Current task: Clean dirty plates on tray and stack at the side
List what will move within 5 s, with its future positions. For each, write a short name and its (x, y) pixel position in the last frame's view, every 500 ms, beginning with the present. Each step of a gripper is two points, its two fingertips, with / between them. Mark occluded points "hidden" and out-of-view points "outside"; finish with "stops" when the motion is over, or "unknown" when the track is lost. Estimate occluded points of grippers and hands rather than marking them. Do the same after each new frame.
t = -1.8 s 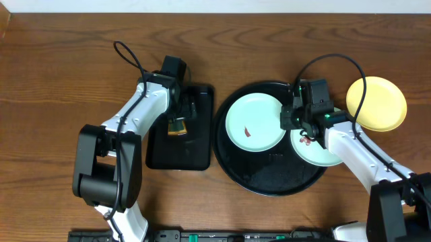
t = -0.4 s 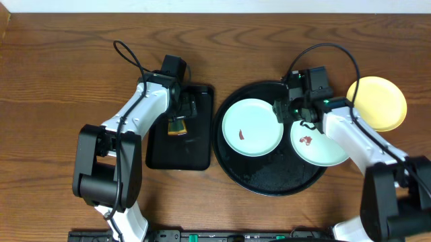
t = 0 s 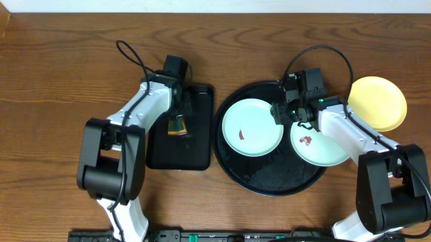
robot's left gripper: (170, 114)/(186, 112) (167, 129)/(185, 127) (168, 122)/(186, 121) (165, 122)/(181, 121) (164, 121)/(178, 120) (162, 120)/(178, 119) (167, 122)/(173, 122) (179, 117)/(181, 117) stops
robot's right gripper: (272, 111)/(288, 108) (272, 111)/(288, 108) (272, 111)/(288, 108) (272, 111)/(288, 108) (271, 111)/(289, 108) (271, 111)/(289, 108) (271, 111)/(289, 108) (271, 111)/(289, 108) (271, 110)/(289, 107) (275, 112)/(282, 110) (275, 113)/(275, 113)

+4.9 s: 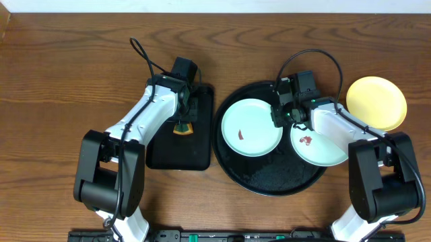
yellow and green sponge: (183, 126) (184, 124) (184, 119) (207, 109) (229, 113) (236, 118) (238, 118) (239, 119) (240, 121) (242, 123) (248, 121)
mint plate with red streak: (252, 128) (255, 121) (257, 117) stops
robot's left gripper: (182, 117)/(183, 117) (183, 114)/(184, 114) (183, 112)/(184, 112) (202, 92)/(203, 92) (232, 105)/(234, 105) (239, 105)/(240, 105) (239, 105)/(240, 106) (240, 107)/(241, 107) (241, 111)/(242, 112) (245, 114)/(246, 114) (260, 120)/(262, 120)
robot's right gripper: (275, 113)/(276, 113) (280, 109)/(280, 109) (285, 109)/(285, 109) stops

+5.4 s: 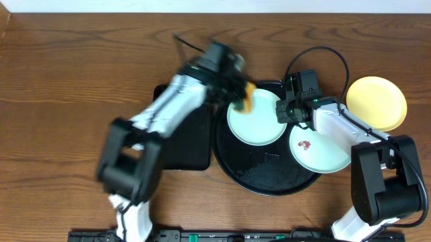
yellow and green sponge: (245, 97) (181, 107) (178, 121) stops
mint plate with red streak: (257, 117) (257, 117) (257, 117) (257, 117) (257, 117) (258, 117) (265, 110) (272, 103) (271, 104) (267, 108) (277, 103)
robot's left gripper: (244, 95)/(245, 95) (180, 99)/(181, 98) (172, 112)/(179, 111) (163, 113)/(187, 111) stops
robot's right gripper: (285, 109)/(285, 109) (285, 109)/(285, 109) (285, 109)/(285, 109) (283, 109)/(288, 108) (284, 109)/(287, 109) (285, 109)/(285, 109) (296, 91)/(296, 91) (296, 93)/(296, 93) (275, 102)/(275, 102) (273, 101)/(273, 101) (297, 86)/(297, 86)

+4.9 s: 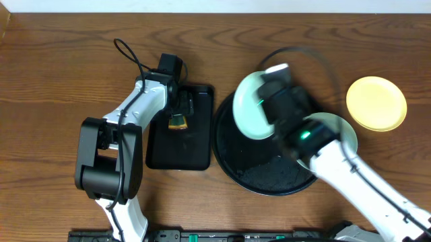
mint plate with red streak: (260, 106) (347, 94) (379, 95) (376, 102) stops
mint plate with red blotch: (323, 143) (323, 143) (323, 143) (323, 143) (323, 143) (323, 143) (323, 143) (323, 143) (304, 133) (284, 124) (272, 119)
robot's right gripper: (287, 89)/(287, 89) (380, 88)/(380, 88) outside (400, 107)/(410, 120) (378, 121)/(386, 128) (365, 136)/(371, 140) (358, 137)/(364, 140) (356, 147)/(357, 148) (343, 138)/(343, 138) (310, 115)/(310, 115) (298, 120)/(302, 121)

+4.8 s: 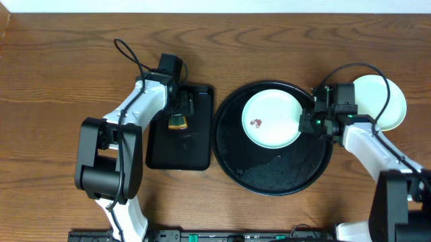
robot's left gripper: (163, 113)/(187, 111) (163, 113)/(187, 111) (163, 113)/(187, 111) (164, 112)/(188, 109) (165, 112)/(189, 109) (167, 110)/(187, 108) (176, 109)/(179, 109) (170, 115)/(184, 113) (170, 119)/(183, 118) (166, 125)/(184, 124) (166, 128)/(183, 126)
robot's right gripper: (302, 119)/(302, 119) (293, 116)/(306, 117) (295, 110)/(309, 110) (298, 113)/(308, 113) (296, 117)/(300, 117) (299, 118)/(303, 118) stops

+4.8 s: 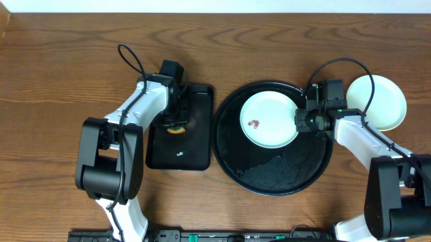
yellow and green sponge: (176, 126) (177, 126) (177, 126) (176, 124) (176, 122) (176, 122) (176, 122) (177, 123) (177, 124) (177, 125) (173, 118)
robot's left gripper: (170, 125)/(180, 125) (173, 129)/(175, 129) (174, 122)/(178, 122) (170, 113)/(187, 111) (170, 111)/(188, 109) (169, 112)/(188, 110) (169, 112)/(188, 110) (175, 111)/(182, 111) (171, 116)/(184, 114) (176, 117)/(178, 117) (171, 108)/(172, 108)

